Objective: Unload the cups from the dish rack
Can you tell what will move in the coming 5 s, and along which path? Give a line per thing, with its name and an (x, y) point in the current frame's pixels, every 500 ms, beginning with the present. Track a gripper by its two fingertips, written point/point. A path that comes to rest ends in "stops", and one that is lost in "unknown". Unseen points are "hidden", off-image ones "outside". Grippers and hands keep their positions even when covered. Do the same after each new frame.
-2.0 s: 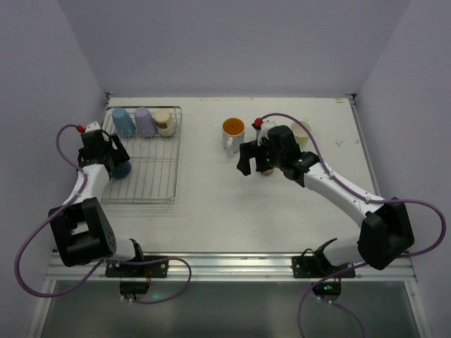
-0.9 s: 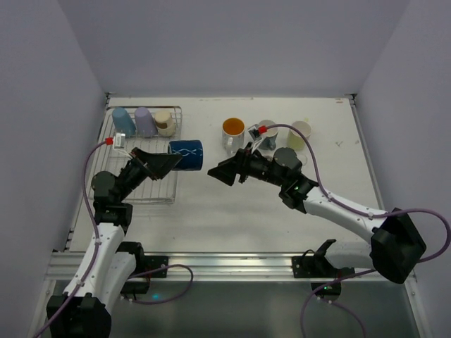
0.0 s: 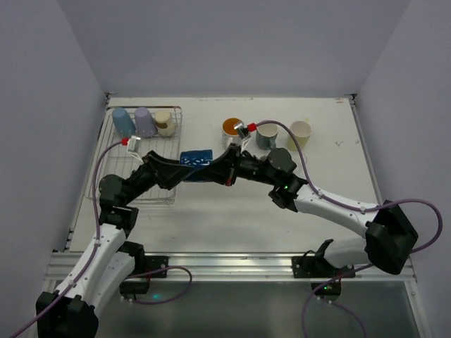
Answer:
dark blue mug: (197, 165) (222, 169) (232, 168) stops
lavender cup: (145, 123) (145, 123) (145, 123) (145, 123) (145, 123) (145, 123) (145, 123) (145, 121) (150, 115) (185, 146) (199, 161)
robot's left gripper: (190, 162)/(193, 165) (155, 149)/(177, 152) (149, 154)/(172, 155) (152, 155)/(175, 155) (143, 123)/(166, 115) (131, 112)/(151, 106) (134, 115)/(151, 110) (134, 114)/(149, 110) (131, 112)/(145, 104) (171, 144)/(176, 143) (184, 157)/(188, 156)
robot's right gripper: (197, 172)/(197, 172) (216, 172)/(217, 172) (223, 175)/(224, 174) (218, 174)/(232, 165) (228, 176)/(242, 167) (228, 182)/(241, 173) (227, 181)/(241, 173) (226, 181)/(240, 173) (219, 173)/(232, 165) (210, 174)/(217, 170) (199, 166)/(200, 165)

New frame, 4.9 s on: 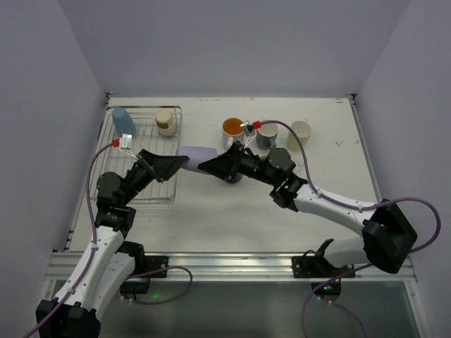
lavender cup: (197, 159) (211, 174) (224, 189) (235, 201) stops
light blue cup: (124, 123) (124, 123) (124, 123) (124, 123) hidden (124, 123) (124, 123) (129, 124) (150, 136) (177, 161) (192, 176)
robot's left gripper: (184, 157)/(187, 156) (156, 145)/(174, 145) (136, 164)/(161, 160) (134, 158)/(159, 153) (125, 123)/(148, 114) (109, 123)/(129, 113) (112, 115)/(129, 109) (114, 115)/(127, 108) (129, 129)/(139, 121) (170, 161)/(173, 160) (180, 168)/(180, 168)
robot's right gripper: (199, 166)/(202, 164) (214, 180)/(214, 180) (226, 206)/(227, 205) (224, 212)/(233, 205) (222, 203)/(239, 188) (227, 210)/(243, 195) (224, 209)/(239, 195) (217, 199)/(233, 186) (207, 190)/(222, 180) (204, 177)/(217, 172) (198, 177)/(208, 175)

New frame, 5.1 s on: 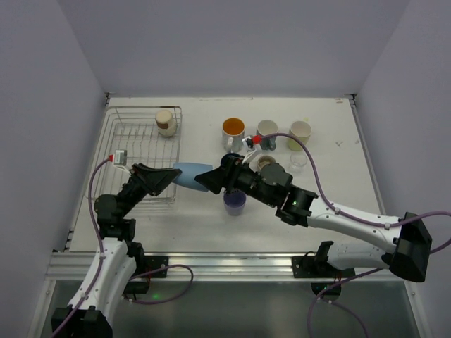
light blue cup: (192, 176) (207, 175) (228, 168) hidden (235, 196) stops
cream cup with brown patch: (166, 123) (166, 123) (166, 123) (166, 123) (166, 123) (166, 123) (166, 123) (166, 123) (165, 122) (170, 124) (189, 142)
robot's left gripper: (180, 168)/(180, 169) (178, 164)/(185, 166) (158, 164)/(178, 170) (156, 166)/(178, 172) (155, 165)/(176, 171) (154, 165)/(176, 166) (155, 127)/(177, 120) (148, 113)/(170, 109) (156, 117)/(171, 115) (148, 96)/(164, 92) (176, 134)/(184, 133)
robot's right gripper: (196, 178)/(205, 176) (204, 178)/(204, 178) (226, 176)/(226, 176) (229, 190)/(229, 190) (228, 196)/(228, 196) (218, 202)/(230, 194) (221, 193)/(235, 183) (227, 196)/(240, 186) (224, 196)/(237, 186) (215, 184)/(230, 173) (216, 180)/(229, 168)

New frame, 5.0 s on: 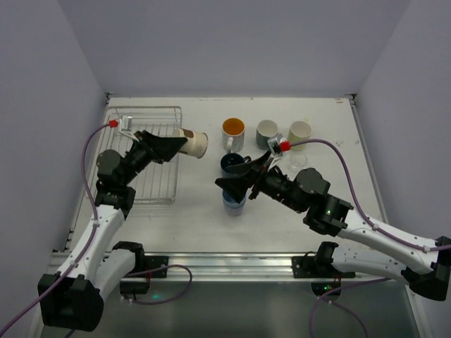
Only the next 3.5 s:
cream cup with brown patch: (190, 143) (195, 160) (216, 169) (245, 177) hidden (268, 203) stops
robot's left gripper: (178, 137)/(185, 137) (185, 153)/(186, 158) (190, 160)/(189, 166) (172, 152)/(188, 160) (159, 170)/(180, 176) (158, 172)/(179, 178) (159, 172)/(180, 178) (144, 148)/(168, 156)
robot's right gripper: (216, 180)/(229, 168) (205, 183)/(215, 172) (197, 175)/(198, 175) (241, 185)/(241, 185) (262, 208)/(262, 208) (256, 210)/(265, 206) (257, 199)/(276, 193) (299, 172)/(320, 166)

